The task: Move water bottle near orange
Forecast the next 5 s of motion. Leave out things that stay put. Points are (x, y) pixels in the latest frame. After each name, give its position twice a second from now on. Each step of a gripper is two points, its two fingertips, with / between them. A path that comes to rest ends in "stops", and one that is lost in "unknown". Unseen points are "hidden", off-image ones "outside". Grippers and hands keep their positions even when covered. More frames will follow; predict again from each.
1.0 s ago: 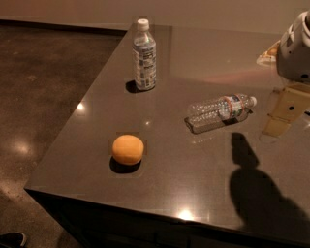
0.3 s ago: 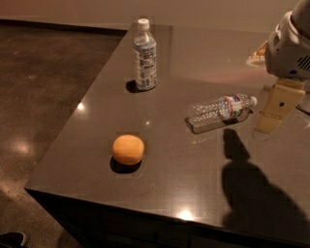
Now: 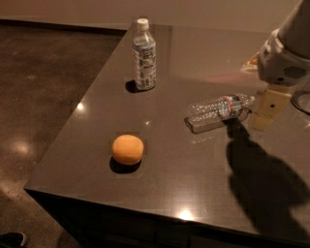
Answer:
clear water bottle with red-edged label: (221, 108) (221, 108) (221, 108) (220, 106) (217, 102) (205, 106) (192, 109) (182, 116) (174, 121) (173, 122) (171, 119)
robot gripper: (256, 134)/(243, 70) (245, 130)/(232, 76) (241, 125)/(227, 77) (236, 120)/(224, 85) (231, 114)/(224, 93) (219, 117)/(212, 96) (207, 121)/(200, 99) (197, 127)/(190, 105) (189, 131)/(182, 109) (188, 132)/(181, 109) (187, 133)/(178, 103)

